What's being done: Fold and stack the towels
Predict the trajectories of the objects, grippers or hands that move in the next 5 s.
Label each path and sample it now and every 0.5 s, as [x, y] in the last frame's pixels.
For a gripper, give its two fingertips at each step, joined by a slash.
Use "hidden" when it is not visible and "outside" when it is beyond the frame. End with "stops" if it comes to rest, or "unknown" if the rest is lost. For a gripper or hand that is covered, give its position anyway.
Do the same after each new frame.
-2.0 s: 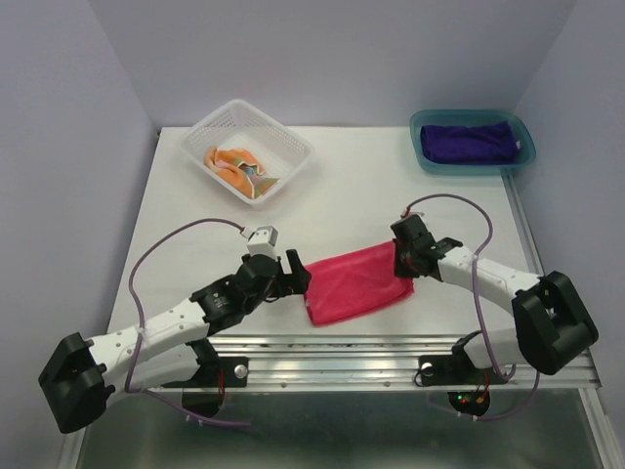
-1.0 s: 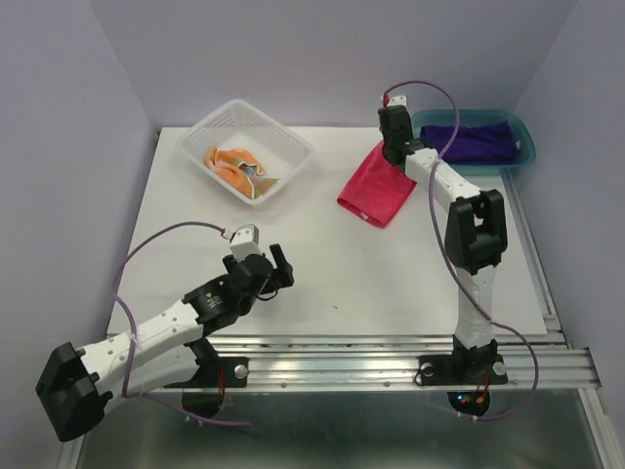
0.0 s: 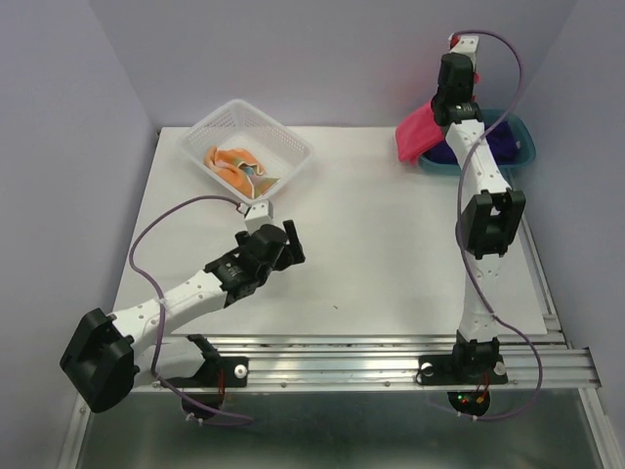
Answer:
red towel: [433, 122] [440, 124] [447, 132] [455, 138] [461, 139] [464, 139] stops
robot's left gripper: [269, 252]/[300, 246] [272, 250]/[303, 245] [262, 247]/[294, 240] [252, 245]/[283, 236] [250, 244]/[282, 235] [250, 244]/[282, 235] [251, 243]/[282, 234] [250, 241]/[281, 232] [231, 200]/[261, 184] [211, 149]/[239, 133] [218, 163]/[243, 150]
robot's right gripper: [468, 90]/[468, 90] [485, 95]/[485, 95] [488, 117]/[488, 117] [492, 119]/[492, 119] [501, 122]/[501, 122] [505, 122]/[505, 122] [494, 122]/[522, 126] [486, 118]/[516, 123] [432, 126]/[466, 133] [451, 185]/[480, 204] [444, 198]/[472, 217]

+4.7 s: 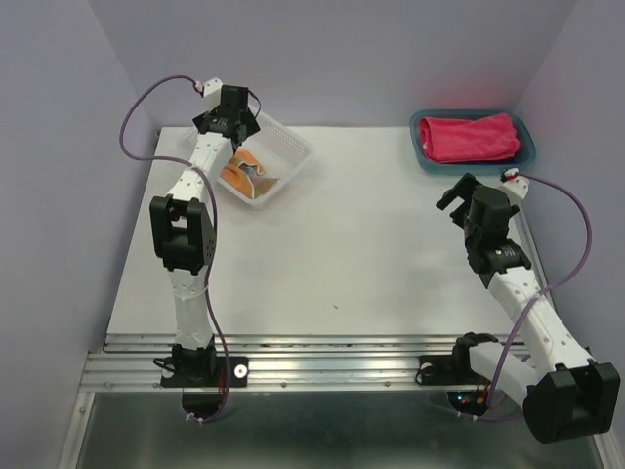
orange polka-dot towel: [240, 171] [242, 172] [246, 171] [315, 141] [344, 245] [342, 280] [342, 279] [342, 279] [342, 279] [345, 275] [338, 251]
robot's left gripper: [217, 145]/[244, 131] [218, 168]/[241, 155] [238, 162]/[238, 162] [303, 92]/[303, 92] [302, 192]/[329, 191] [274, 257]/[302, 251] [273, 306]/[298, 301] [286, 316]/[296, 314] [295, 316]/[295, 316] [298, 308]/[298, 308] [307, 224]/[307, 224]
robot's right gripper: [449, 191]/[477, 211] [445, 199]/[473, 217] [446, 200]/[473, 219] [450, 191]/[478, 211] [457, 200]/[484, 220] [394, 244]/[425, 254] [370, 310]/[402, 312] [375, 318]/[402, 321] [375, 323]/[390, 325] [379, 320]/[379, 320] [376, 254]/[376, 254]

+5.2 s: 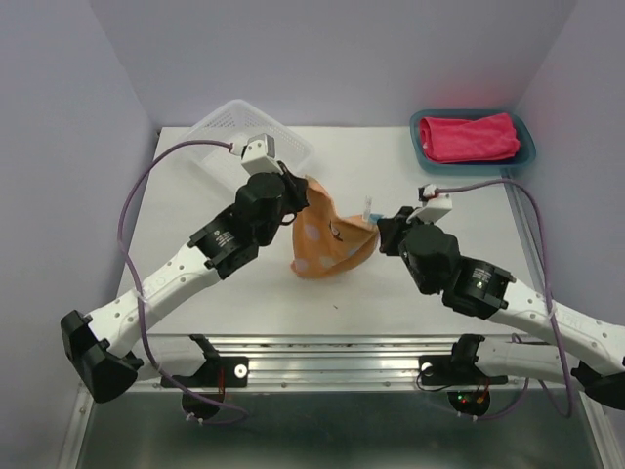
orange polka-dot towel: [331, 234] [337, 199] [348, 172] [359, 187] [354, 222] [348, 226] [352, 228] [356, 231] [355, 242] stops
robot's left gripper: [305, 181]/[305, 181] [291, 160]/[291, 160] [281, 124]/[281, 124] [273, 137]/[273, 137] [286, 133]/[286, 133] [313, 157]/[313, 157] [322, 138]/[322, 138] [314, 178]/[314, 178] [306, 218]/[306, 218] [303, 241]/[303, 241] [305, 259]/[305, 259]
robot's right gripper: [381, 217]/[381, 217] [408, 160]/[408, 160] [407, 123]/[407, 123] [438, 138]/[438, 138] [432, 138]/[432, 138] [410, 157]/[410, 157] [416, 146]/[416, 146] [407, 189]/[407, 189] [403, 228]/[403, 228] [399, 256]/[399, 256] [396, 282]/[396, 282]

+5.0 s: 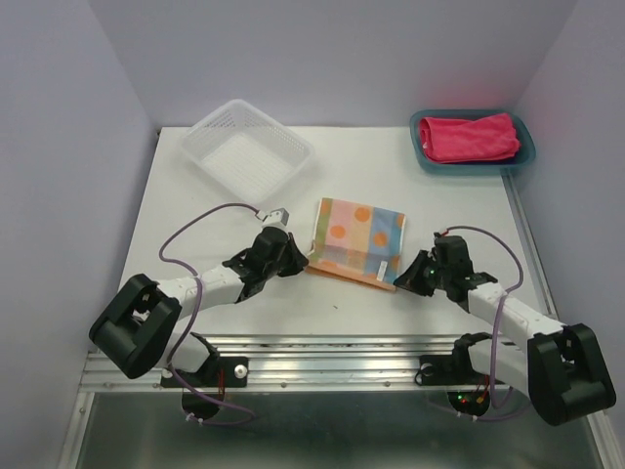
orange polka-dot towel: [356, 243] [356, 243] [354, 245] [353, 245] [353, 245] [353, 245] [354, 246] [355, 245] [355, 260] stops
robot's left gripper: [305, 259]/[305, 259] [286, 268]/[310, 263] [309, 208]/[339, 208] [313, 198]/[332, 198] [316, 198]/[330, 199] [320, 199]/[330, 199] [325, 202]/[325, 202] [320, 203]/[320, 203] [316, 243]/[316, 243] [312, 253]/[312, 253] [300, 265]/[319, 264]
robot's right gripper: [396, 282]/[396, 282] [393, 276]/[410, 286] [396, 224]/[423, 238] [394, 215]/[420, 227] [401, 219]/[414, 225] [404, 217]/[411, 221] [404, 216]/[404, 216] [403, 217]/[403, 217] [403, 239]/[403, 239] [400, 264]/[400, 264] [389, 280]/[402, 285]

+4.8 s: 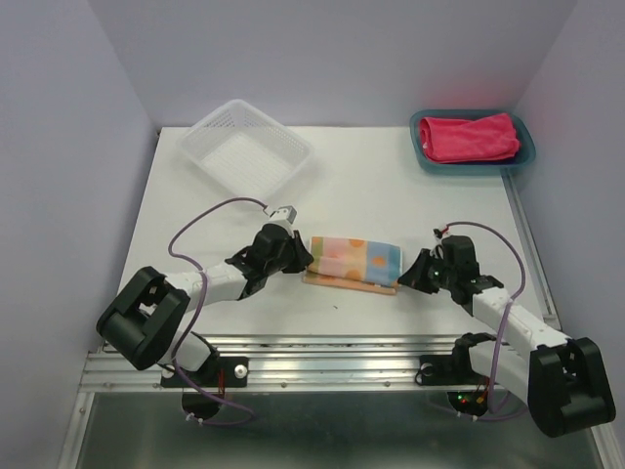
orange polka-dot towel: [353, 265] [353, 264] [353, 264] [352, 263] [353, 255] [380, 201] [412, 155] [435, 133] [444, 129] [458, 131] [473, 133]
robot's left gripper: [309, 257]/[312, 257] [292, 257]/[319, 256] [287, 260]/[315, 258] [285, 256]/[313, 253] [280, 254]/[309, 250] [272, 247]/[302, 242] [268, 242]/[299, 237] [267, 238]/[298, 233] [270, 235]/[301, 231] [272, 234]/[302, 230] [275, 233]/[305, 229]
robot's right gripper: [397, 280]/[397, 281] [391, 276]/[410, 283] [391, 271]/[410, 280] [387, 268]/[394, 272] [394, 246]/[394, 246] [412, 172]/[412, 172] [444, 121]/[444, 121] [468, 100]/[468, 100] [487, 109]/[487, 109] [494, 116]/[494, 116] [508, 113]/[508, 113]

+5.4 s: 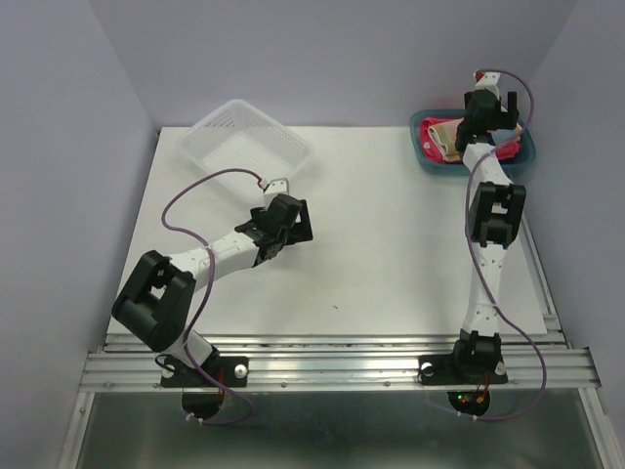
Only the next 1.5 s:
robot's left gripper: [276, 234]/[306, 230] [268, 222]/[299, 216] [237, 234]/[266, 222] unknown
robot's right gripper: [491, 112]/[519, 113] [482, 121]/[513, 132] [471, 178]/[494, 201] unknown

